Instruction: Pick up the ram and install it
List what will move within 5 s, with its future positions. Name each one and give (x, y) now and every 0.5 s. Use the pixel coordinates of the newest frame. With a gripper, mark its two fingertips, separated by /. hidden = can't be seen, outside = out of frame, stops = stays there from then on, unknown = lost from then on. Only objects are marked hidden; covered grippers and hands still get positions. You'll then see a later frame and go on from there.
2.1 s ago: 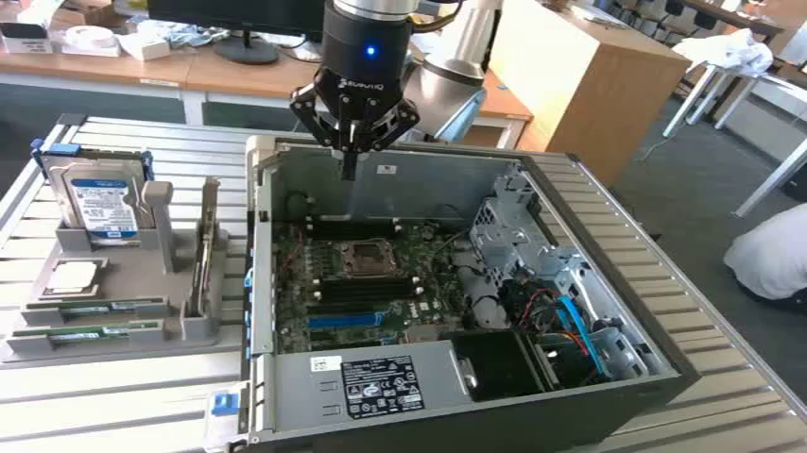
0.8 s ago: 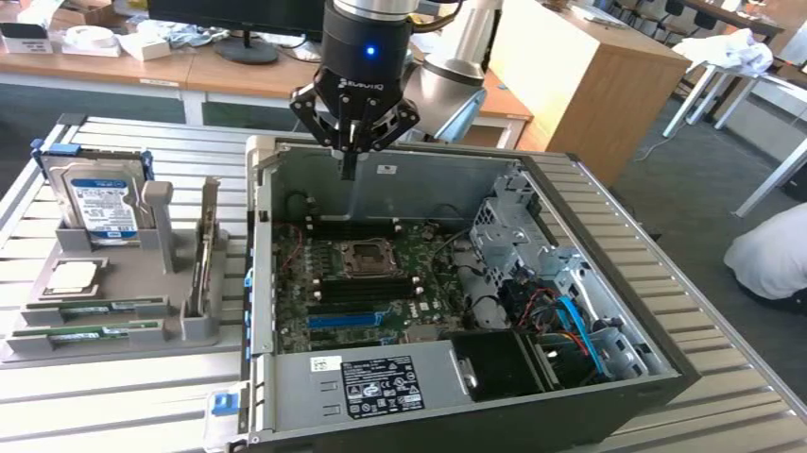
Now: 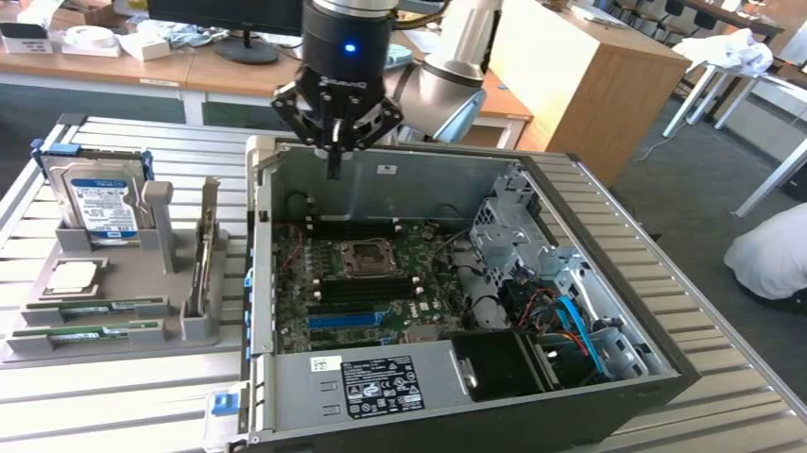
gripper: (330, 174)/(329, 174) (314, 174)/(313, 174) (299, 173)/(298, 173) (280, 172)/(280, 172) (264, 172)/(264, 172) (248, 171)/(248, 171) (232, 170)/(232, 170) (216, 170)/(216, 170) (201, 169)/(201, 169) (186, 168)/(186, 168) (169, 168)/(169, 168)

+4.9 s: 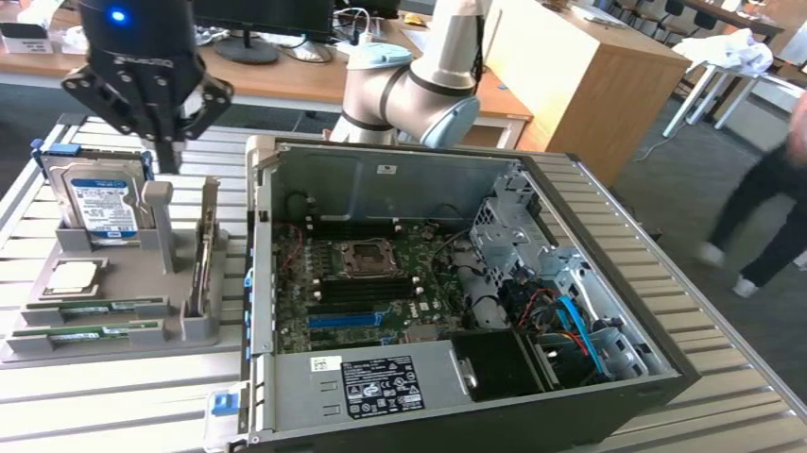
gripper: (173, 168)/(172, 168) (155, 167)/(155, 167) (138, 167)/(138, 167) (125, 166)/(125, 166) (124, 166)/(124, 166) (124, 166)/(124, 166) (123, 168)/(123, 168) (122, 171)/(121, 171) stops

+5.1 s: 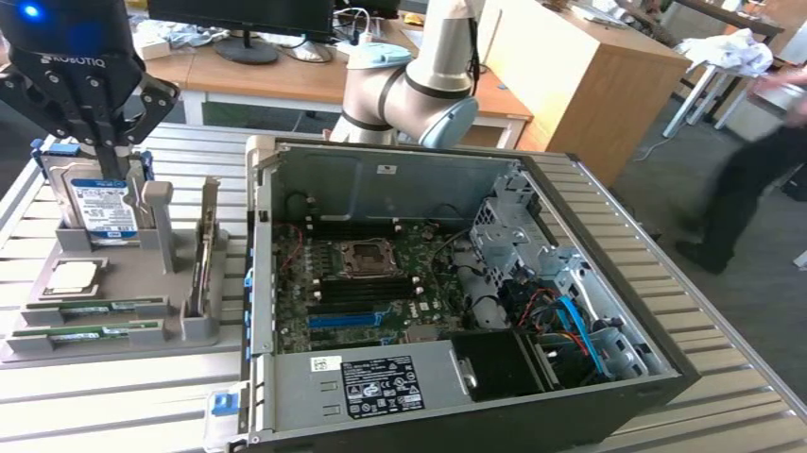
gripper: (118, 174)/(118, 174) (114, 173)/(114, 173) (103, 173)/(103, 173) (99, 173)/(99, 173) stops

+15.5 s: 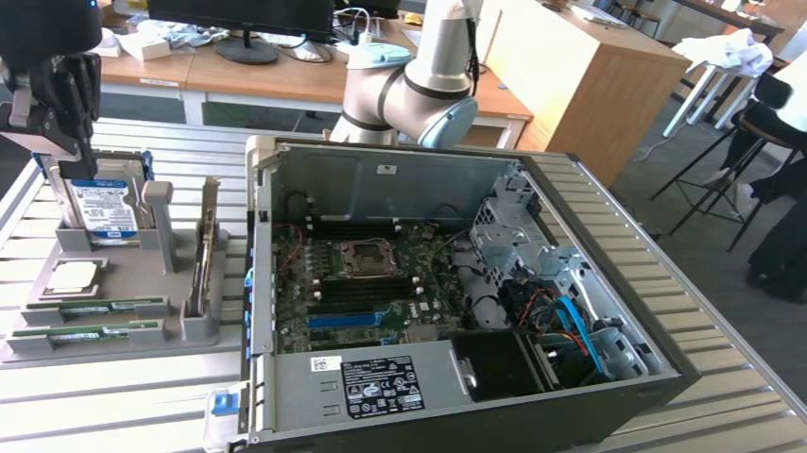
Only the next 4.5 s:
gripper: (81, 175)/(81, 176) (84, 171)/(79, 180) (85, 169)/(77, 182) (85, 169)/(77, 182) (85, 169)/(77, 183) (87, 166)/(76, 185) (88, 170)/(78, 189) (90, 175)/(80, 194) (92, 179)/(81, 198) (93, 184)/(84, 203)

